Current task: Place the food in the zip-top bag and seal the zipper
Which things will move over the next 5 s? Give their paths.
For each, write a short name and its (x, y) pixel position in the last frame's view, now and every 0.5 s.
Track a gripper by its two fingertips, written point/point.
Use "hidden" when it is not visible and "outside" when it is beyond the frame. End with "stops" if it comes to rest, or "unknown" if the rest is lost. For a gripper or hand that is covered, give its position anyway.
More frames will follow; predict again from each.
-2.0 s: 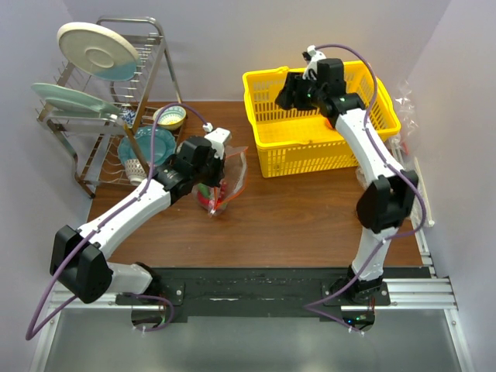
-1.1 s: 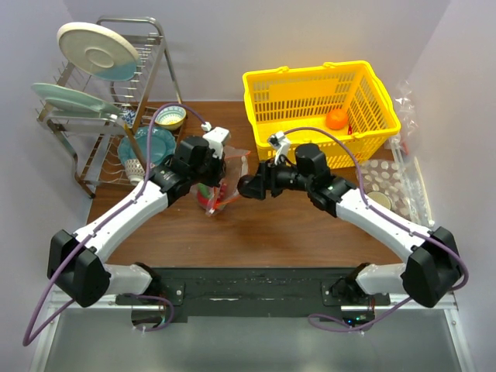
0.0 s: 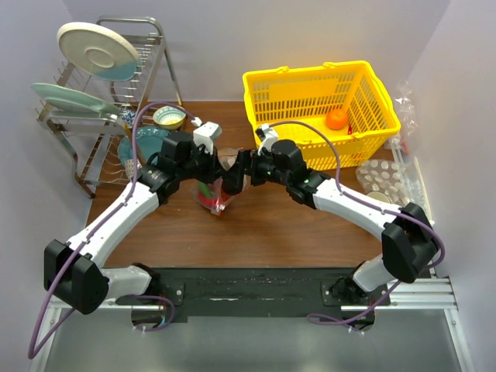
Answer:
dark round fruit: (232, 184) (226, 191) stops
orange fruit: (336, 119) (336, 119) hidden hidden (336, 119) (336, 119) (336, 119) (336, 119) (331, 122) (320, 123) (300, 131)
robot's right gripper: (224, 176)/(243, 172) (237, 162)/(259, 157) (255, 138)/(285, 132) (286, 112)/(317, 110) (322, 104)/(350, 108) (333, 106)/(356, 116) (329, 117)/(350, 125) (328, 104)/(349, 114) (325, 116)/(341, 124) (316, 114)/(334, 121) (309, 97)/(329, 102)

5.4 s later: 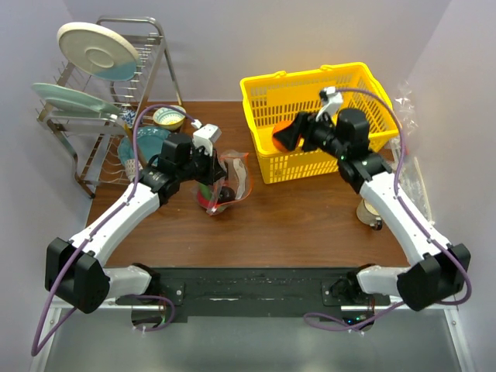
clear zip-top bag with orange zipper: (224, 182) (222, 182) (220, 179) (221, 186) (229, 183) (236, 182) (246, 180) (224, 186) (209, 190) stops
dark round fruit: (226, 195) (226, 195) (223, 190) (229, 197) (229, 195) (236, 195) (244, 191) (228, 197) (219, 200) stops
orange fruit: (285, 136) (245, 183) (233, 180) (231, 182) (234, 185) (238, 181) (246, 172) (229, 178) (217, 180) stops
robot's left gripper: (226, 173)/(226, 173) (225, 173)/(225, 173) (221, 168)/(221, 168) (225, 167)/(225, 167) (225, 169)/(225, 169) (225, 168)/(225, 168) (215, 164)/(215, 164) (210, 173)/(210, 173) (215, 174)/(215, 174) (220, 181)/(220, 181) (221, 180)/(221, 180)
robot's right gripper: (276, 134)/(294, 131) (237, 185)/(249, 178) (224, 181)/(238, 175) (224, 173)/(244, 167) (246, 175)/(265, 171) (257, 188)/(258, 188) (258, 156)/(258, 156) (245, 180)/(257, 177) (305, 121)/(318, 122) (340, 125)/(354, 125) (332, 137)/(351, 134)

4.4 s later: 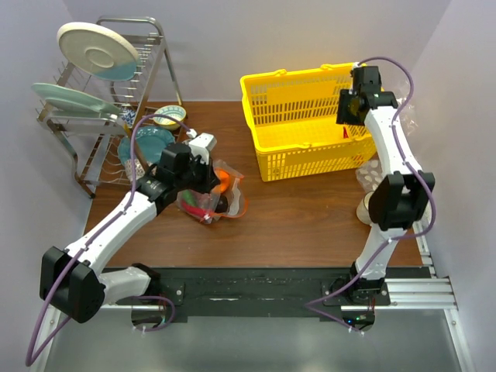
clear zip-top bag with orange zipper: (211, 193) (211, 193) (212, 193) (212, 193) (212, 193) (212, 193) (212, 193) (211, 192) (229, 193) (239, 192) (236, 186)
dark round fruit: (220, 204) (221, 203) (221, 203) (221, 203) (221, 203) (221, 203) (221, 203) (220, 203) (236, 203) (247, 204) hidden
orange fruit: (219, 181) (219, 181) (219, 181) (219, 181) (219, 181) (219, 181) (219, 181) (219, 181) (236, 185) (247, 186) (245, 182)
red chili pepper: (346, 136) (346, 136) hidden hidden (329, 137) (321, 113) (296, 112) (268, 150) (256, 174) (248, 179) (246, 179)
robot's left gripper: (219, 181)/(219, 181) (221, 180)/(221, 180) (221, 180)/(221, 180) (221, 180)/(221, 180) (221, 180)/(221, 180) (221, 180)/(221, 180) (221, 180)/(221, 180) (221, 180)/(221, 180) (227, 174)/(227, 174) (241, 168)/(241, 168) (247, 167)/(247, 167)
robot's right gripper: (341, 122)/(354, 123) (333, 137)/(351, 135) (336, 143)/(356, 139) (330, 141)/(343, 141) (326, 141)/(329, 141) (319, 103)/(322, 103) (295, 79)/(296, 79) (265, 144)/(265, 141) (253, 172)/(253, 169) (244, 174)/(243, 171) (242, 178)/(242, 175)

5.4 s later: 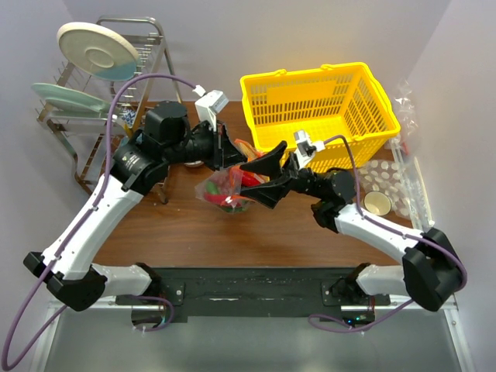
clear zip-top bag with orange zipper: (231, 181) (245, 188) (244, 191) (250, 200) (259, 211) (259, 209) (258, 209) (258, 207) (259, 206) stops
dark round fruit: hidden (256, 201) (254, 203) (261, 208) (267, 215) (265, 215) (264, 214) (263, 213) (263, 213) (263, 214) hidden
orange fruit: (243, 177) (254, 181) (252, 184) (257, 191) (266, 198) (265, 198) (264, 197) (264, 197) (265, 199) (266, 202) (267, 203)
red chili pepper: (246, 180) (233, 194) (231, 197) (237, 205) (246, 212) (248, 210) (247, 209) (246, 209) (247, 208) (250, 204) (250, 204)
robot's left gripper: (247, 158)/(247, 158) (245, 168)/(245, 168) (246, 166)/(246, 166) (250, 181)/(250, 181) (245, 196)/(260, 208) (240, 218)/(252, 233) (248, 224)/(260, 241) (243, 226)/(248, 233) (246, 226)/(246, 226) (246, 229)/(246, 229) (246, 230)/(246, 230)
robot's right gripper: (242, 189)/(240, 167) (261, 183)/(273, 165) (270, 195)/(281, 191) (277, 202)/(277, 202) (278, 206)/(278, 206) (276, 205)/(276, 205) (273, 203)/(273, 203) (272, 201)/(272, 201) (270, 198)/(282, 195) (269, 209)/(271, 197) (253, 232)/(249, 219)

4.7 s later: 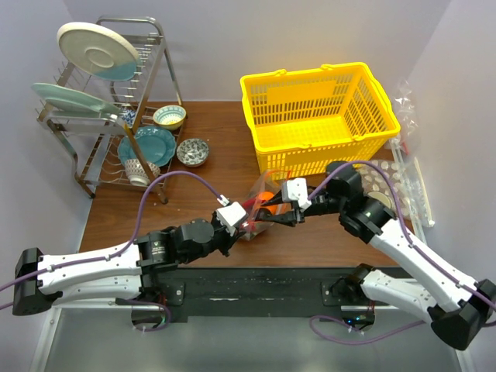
clear zip-top bag with orange zipper: (261, 205) (262, 206) (261, 207) (251, 217) (239, 223) (236, 223) (241, 217) (242, 207) (240, 198) (239, 194) (240, 193)
dark round fruit: (263, 215) hidden hidden (248, 223) (236, 224) (231, 222) (234, 214) (236, 208) stops
orange fruit: (267, 203) (267, 203) hidden (264, 226) (255, 232) (254, 233) (256, 226) (258, 218) (257, 211) (257, 209) (257, 214)
red chili pepper: (250, 204) (250, 204) hidden (231, 212) (216, 214) (208, 213) (210, 210) (213, 204) (215, 197) (215, 192) (219, 192)
robot's left gripper: (246, 230)/(246, 230) (246, 231)/(246, 231) (246, 231)/(246, 231) (226, 217)/(226, 217) (191, 201)/(191, 201) (191, 199)/(191, 199) (197, 197)/(197, 197) (207, 192)/(207, 192) (204, 173)/(210, 175) (185, 158)/(212, 165) (168, 178)/(195, 190)
robot's right gripper: (262, 219)/(261, 206) (248, 234)/(243, 222) (244, 228)/(243, 226) (243, 220)/(243, 219) (256, 211)/(256, 210) (283, 202)/(284, 201) (295, 197)/(313, 184) (294, 190)/(322, 181) (289, 188)/(318, 180) (279, 197)/(305, 184) (314, 200)/(340, 190)

